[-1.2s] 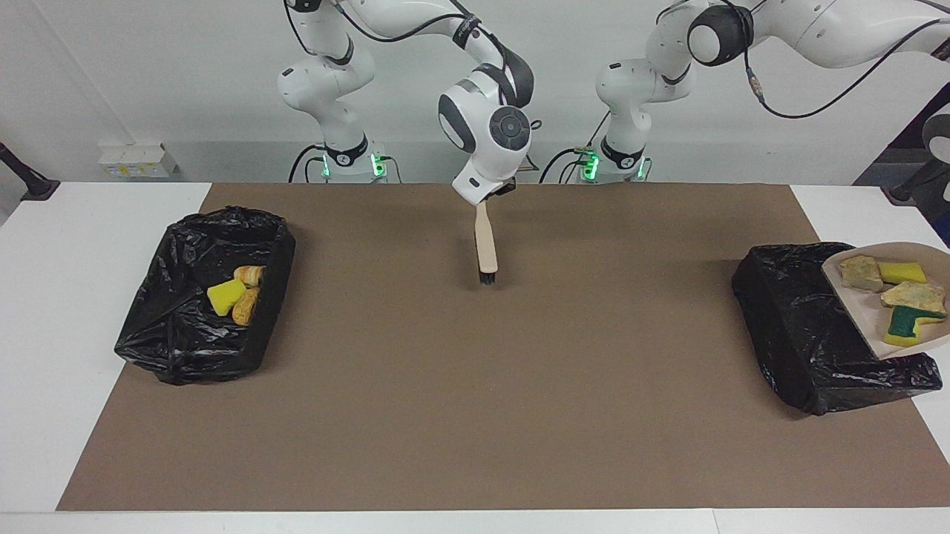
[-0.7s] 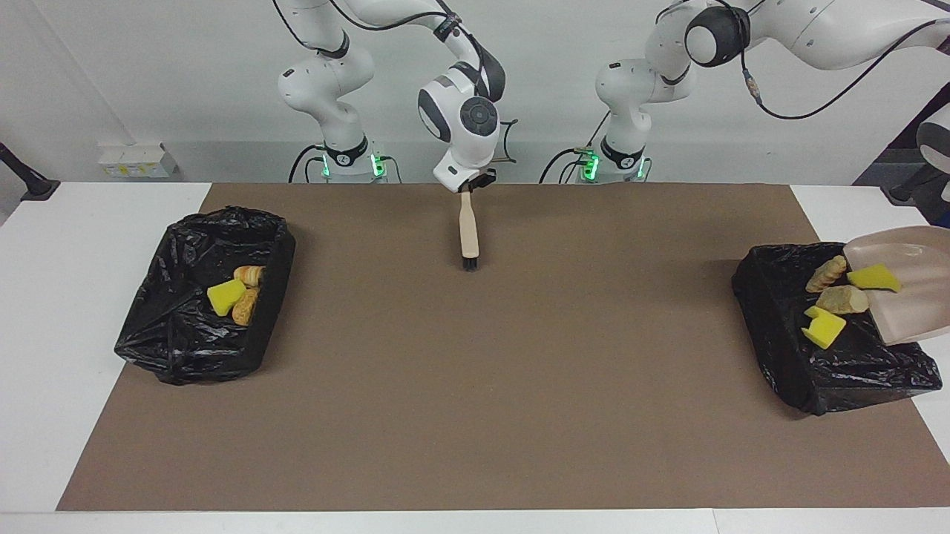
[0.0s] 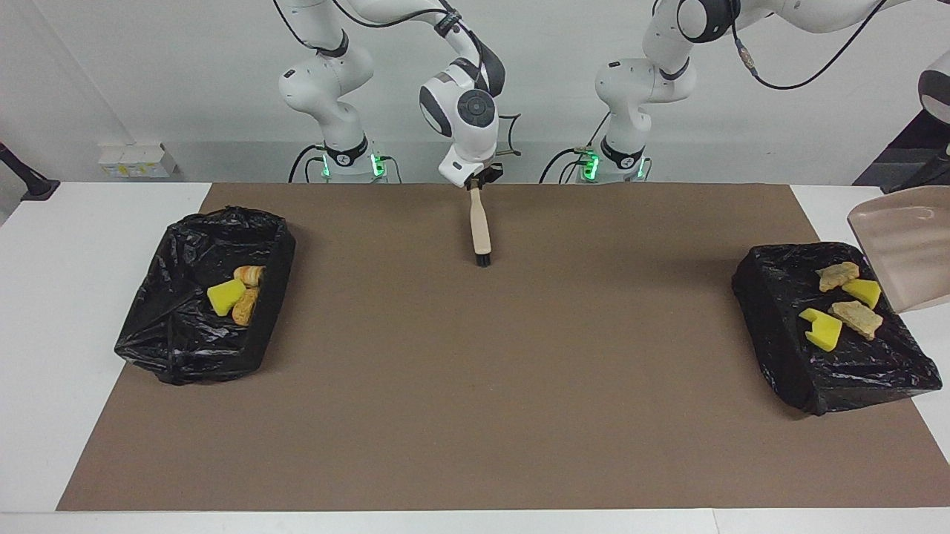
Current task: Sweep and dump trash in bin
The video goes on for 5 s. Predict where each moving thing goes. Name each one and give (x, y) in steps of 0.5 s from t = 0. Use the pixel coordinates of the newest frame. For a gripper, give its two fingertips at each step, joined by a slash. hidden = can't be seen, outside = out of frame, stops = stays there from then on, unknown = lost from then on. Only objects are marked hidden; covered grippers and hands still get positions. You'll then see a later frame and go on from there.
beige dustpan: (911, 246) (812, 271) (693, 277) (577, 287) (536, 327) (519, 348) (502, 349) stops
robot's left gripper: outside (894, 245)/(901, 260) (735, 238)/(744, 251) (613, 233)/(626, 242) (542, 275)/(557, 279) (520, 293)/(534, 295) (488, 300)/(502, 301) (488, 290)/(525, 291) (593, 273)/(642, 277) (687, 228)/(742, 233) (728, 176)/(785, 183)
robot's right gripper: (469, 188)/(479, 187) (448, 190)/(484, 186) (389, 234)/(431, 229) (290, 271)/(338, 264) (214, 257)/(267, 255) (232, 212)/(283, 220) (233, 192)/(283, 200) (236, 192)/(285, 199) (234, 191)/(283, 199) (228, 190)/(277, 198) (223, 190)/(274, 195)

